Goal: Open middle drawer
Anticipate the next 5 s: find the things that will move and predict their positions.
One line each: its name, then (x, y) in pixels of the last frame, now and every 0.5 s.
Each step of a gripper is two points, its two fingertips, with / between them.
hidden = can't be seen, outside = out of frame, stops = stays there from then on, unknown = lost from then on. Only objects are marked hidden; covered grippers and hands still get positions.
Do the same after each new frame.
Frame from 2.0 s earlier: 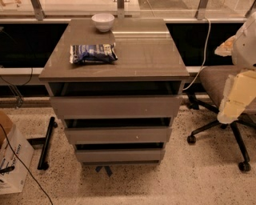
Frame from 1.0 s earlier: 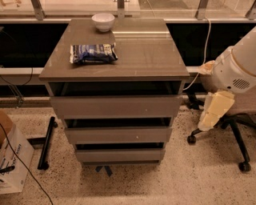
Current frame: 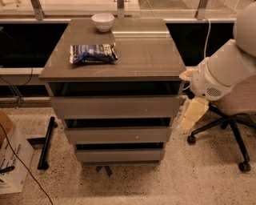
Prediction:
robot gripper: (180, 76)/(180, 130) (166, 87)/(163, 138) (161, 99)/(156, 146) (161, 105)/(155, 149) (160, 111)/(151, 152) (159, 117)/(148, 155) (158, 120)/(146, 155) (156, 121)/(145, 153) (154, 123)/(143, 152) (155, 123)/(143, 152) (155, 124)/(144, 148)

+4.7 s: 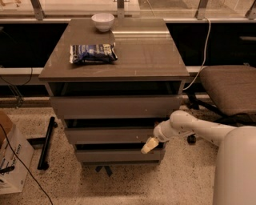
grey drawer: (118, 131) (118, 131) (118, 131) (118, 132) (118, 132) (118, 133) (118, 134) (118, 135) (118, 137) (118, 139) (118, 142)
robot gripper: (155, 123)/(143, 152) (154, 124)/(145, 146) (154, 125)/(146, 141) (154, 125)/(148, 138) (153, 126)/(148, 138) (153, 127)/(147, 139) (151, 129)/(145, 144) (149, 134)/(147, 141) (148, 137)/(147, 144) (150, 141)/(148, 149) (151, 145)/(149, 154)

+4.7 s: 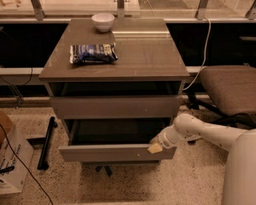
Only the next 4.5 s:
grey drawer: (118, 140) (118, 143) (118, 143) (118, 142) (118, 141) (118, 142) (118, 146) (118, 148) (118, 150) (118, 151)
robot gripper: (150, 142)/(148, 150) (151, 147)/(149, 155) (151, 147)/(147, 161) (156, 140)/(147, 165) (156, 139)/(147, 167) (155, 143)/(148, 167) (153, 152)/(151, 163) (154, 156)/(152, 168) (156, 159)/(152, 173) (157, 160)/(151, 177)

